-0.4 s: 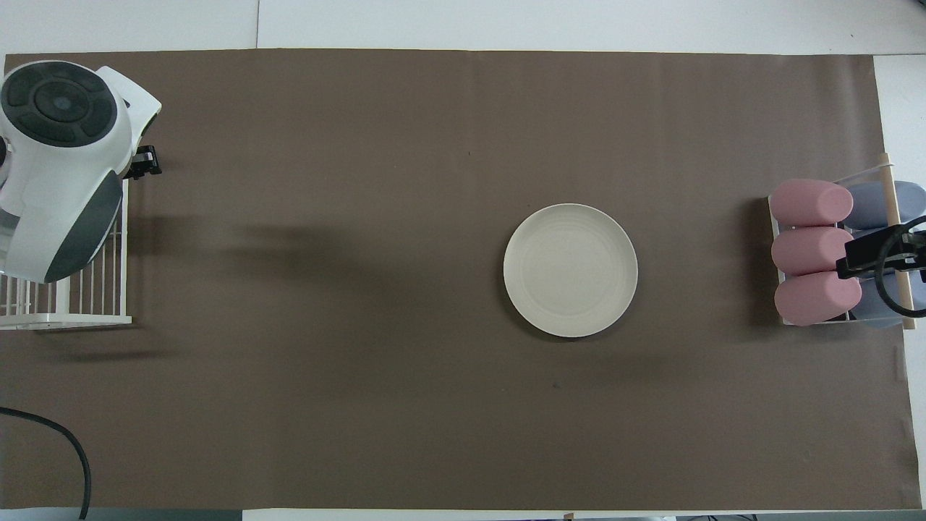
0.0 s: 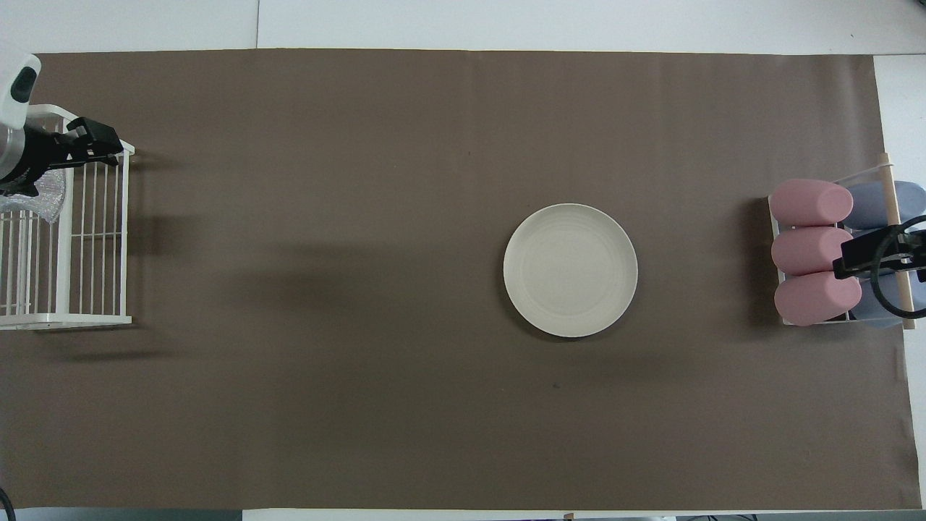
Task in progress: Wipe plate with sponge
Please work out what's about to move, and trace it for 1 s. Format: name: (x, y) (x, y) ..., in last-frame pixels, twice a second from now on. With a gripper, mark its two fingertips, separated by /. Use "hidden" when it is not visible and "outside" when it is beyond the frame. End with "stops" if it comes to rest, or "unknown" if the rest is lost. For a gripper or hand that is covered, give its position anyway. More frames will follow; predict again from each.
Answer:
robot's left gripper: (102, 164)/(27, 194) (90, 228)/(9, 251) (84, 243)/(4, 264)

